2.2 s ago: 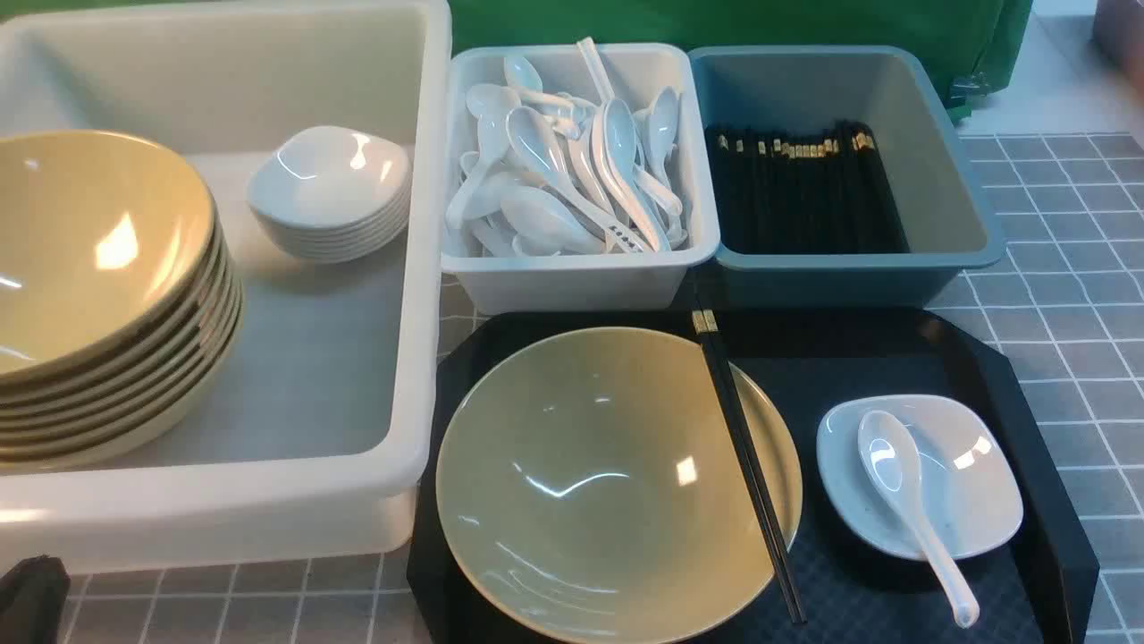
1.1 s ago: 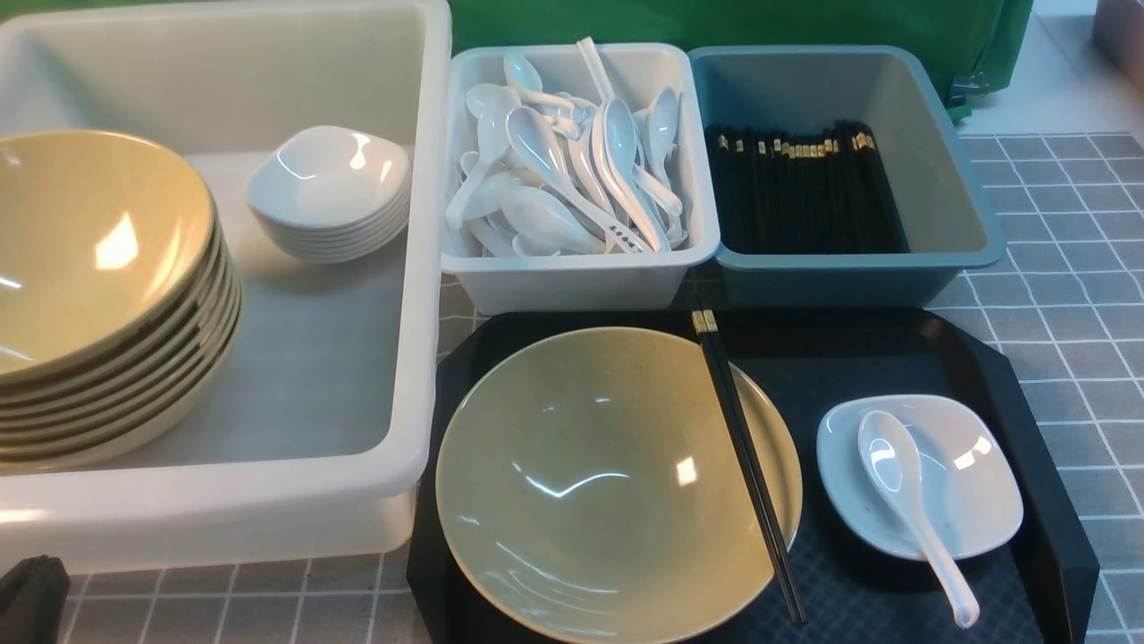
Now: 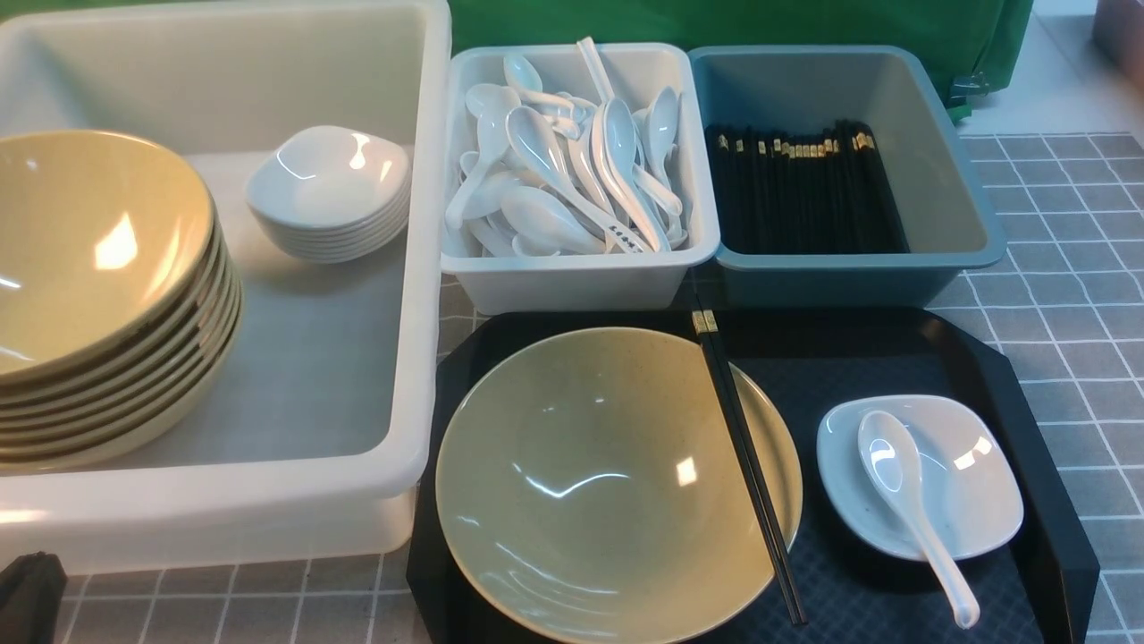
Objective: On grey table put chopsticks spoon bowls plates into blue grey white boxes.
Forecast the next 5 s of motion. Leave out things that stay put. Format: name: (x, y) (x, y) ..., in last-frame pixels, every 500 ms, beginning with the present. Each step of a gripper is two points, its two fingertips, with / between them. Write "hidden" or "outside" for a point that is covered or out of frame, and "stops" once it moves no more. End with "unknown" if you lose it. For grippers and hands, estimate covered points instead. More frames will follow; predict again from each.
black chopsticks with gold ends: (749, 465) (749, 465) (749, 465) (749, 465) (749, 465) (749, 465) (749, 465) (752, 461) (755, 458) (803, 366) (881, 215)
robot's left gripper: (40, 576)/(41, 576) (70, 534)/(70, 534) (55, 504)/(55, 503) outside/(0, 366) (155, 422)/(155, 422) (414, 425)/(414, 426) (362, 434)/(362, 435) (376, 435)/(376, 436) (376, 435)/(377, 435) (385, 424)/(386, 425) (508, 335)/(508, 336)
robot's right gripper: outside outside outside outside outside (913, 425)/(922, 417) (711, 439)/(777, 402) (693, 459)/(753, 428) (714, 449)/(732, 440) (716, 400)/(734, 390) (801, 199)/(821, 192)

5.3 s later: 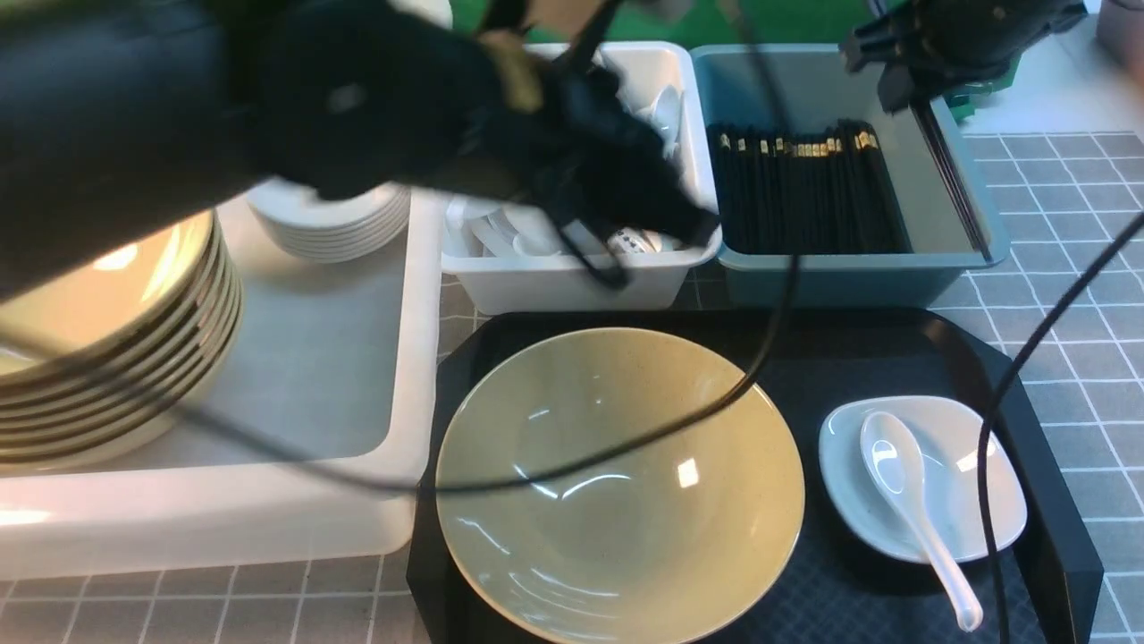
black chopsticks with gold ends: (928, 125) (903, 149) (878, 174) (858, 193) stops
white soup spoon: (913, 508) (913, 508) (913, 508) (914, 508) (917, 509) (920, 510) (935, 464) (848, 173) (707, 124) (683, 170) (680, 170)
robot's left gripper: (666, 177)/(666, 177) (688, 107)/(688, 108) (660, 147)/(661, 147) (476, 228)/(477, 228) (610, 435)/(610, 435) (601, 486)/(601, 487) (563, 441)/(564, 442) (268, 263)/(269, 263) (420, 255)/(420, 255) (457, 314)/(457, 314) (482, 203)/(494, 212)
robot's right gripper: (881, 100)/(901, 97) (801, 86)/(817, 85) (811, 173)/(864, 167) (884, 200)/(951, 175) (926, 498)/(994, 472) (894, 521)/(955, 500) (909, 513)/(940, 500) (812, 197)/(844, 183) (631, 70)/(659, 65) (610, 116)/(672, 102) (725, 81)/(737, 75)

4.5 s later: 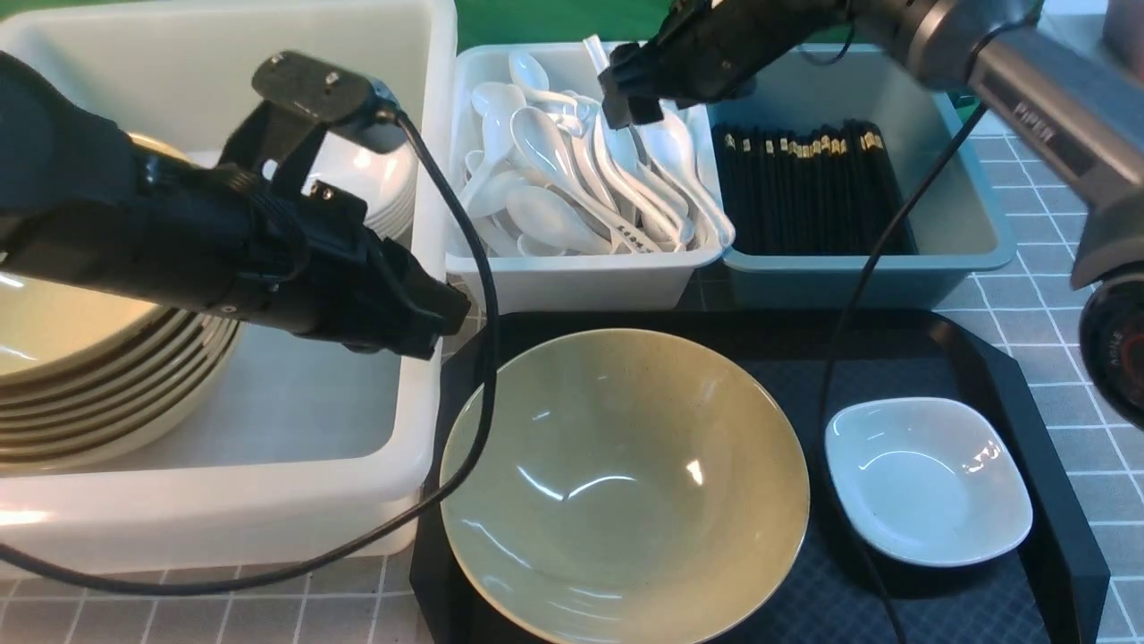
large tan bowl: (624, 487) (623, 486) (616, 484) (604, 442) (585, 248) (142, 156) (38, 172) (45, 208) (50, 236) stops
robot's left gripper: (457, 314)/(457, 314) (482, 203)/(494, 212) (550, 289)/(583, 324) (575, 376)/(590, 393) (524, 181)/(527, 182) outside outside outside (91, 75)/(190, 76) (708, 327)/(780, 367) (807, 414)/(873, 443)
robot's right gripper: (610, 116)/(672, 102) (725, 81)/(737, 75) (959, 258)/(963, 255) (999, 300)/(1004, 296) (905, 267)/(909, 262) (571, 287)/(575, 279) (595, 333)/(597, 324) (600, 328)/(603, 319) (742, 230)/(747, 223) outside outside

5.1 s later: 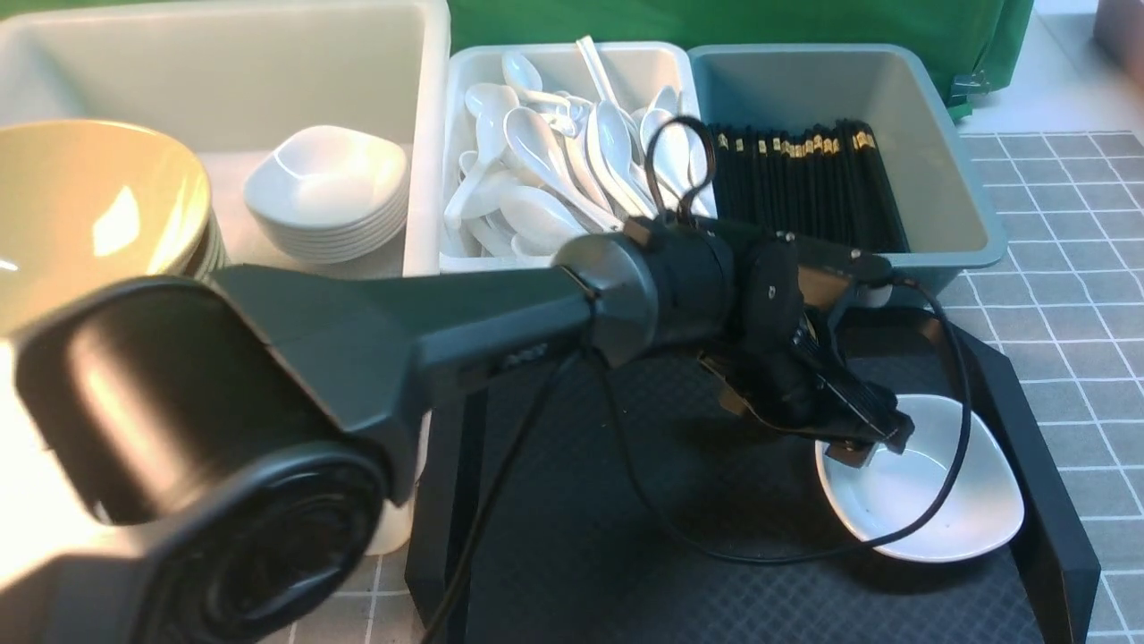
small white dish: (921, 478) (894, 456) (490, 43) (423, 88) (357, 134) (331, 163) (328, 171) stops
robot's left gripper: (809, 424)/(873, 452) (856, 387)/(858, 388) outside (192, 9)/(194, 9) (268, 109)/(274, 109) (233, 105)/(310, 117) outside outside outside outside outside
robot's right gripper: outside outside (881, 351)/(886, 345) (651, 342)/(655, 335) (659, 281)/(663, 273) (665, 295)/(669, 288) (728, 202)/(734, 193) (903, 160)/(912, 149) (1030, 244)/(1042, 228) (1025, 257)/(1037, 240) (1025, 253)/(1041, 232)

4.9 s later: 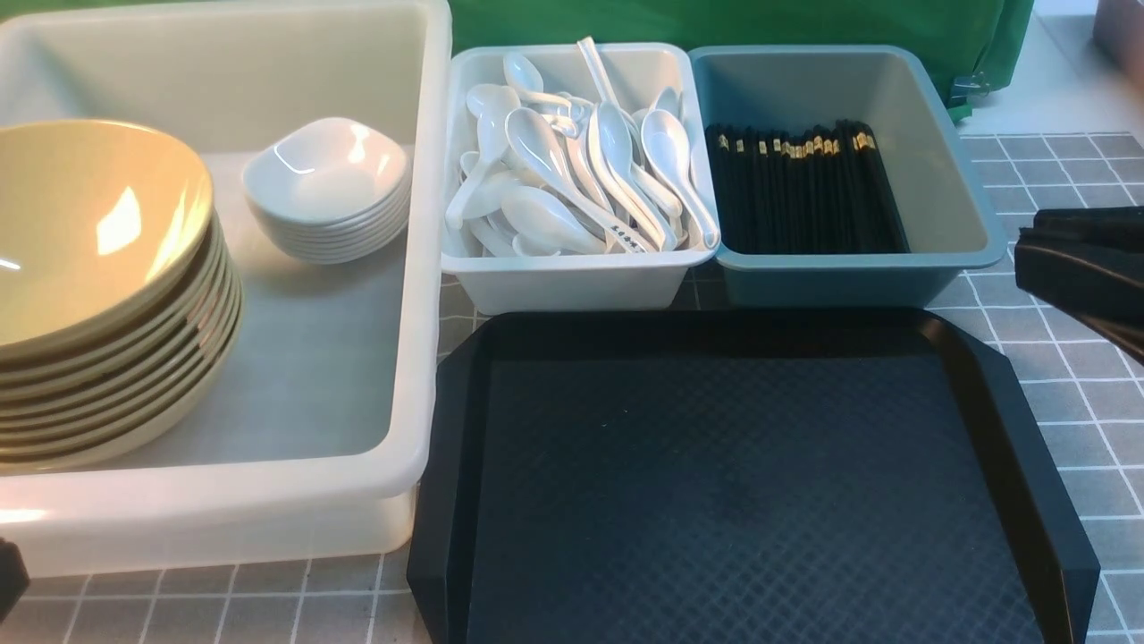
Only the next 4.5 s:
robot's left gripper: outside outside outside outside outside outside outside (35, 579)/(36, 579) stops
robot's right gripper: (1023, 261)/(1038, 241) (1111, 327)/(1116, 323) outside outside stops

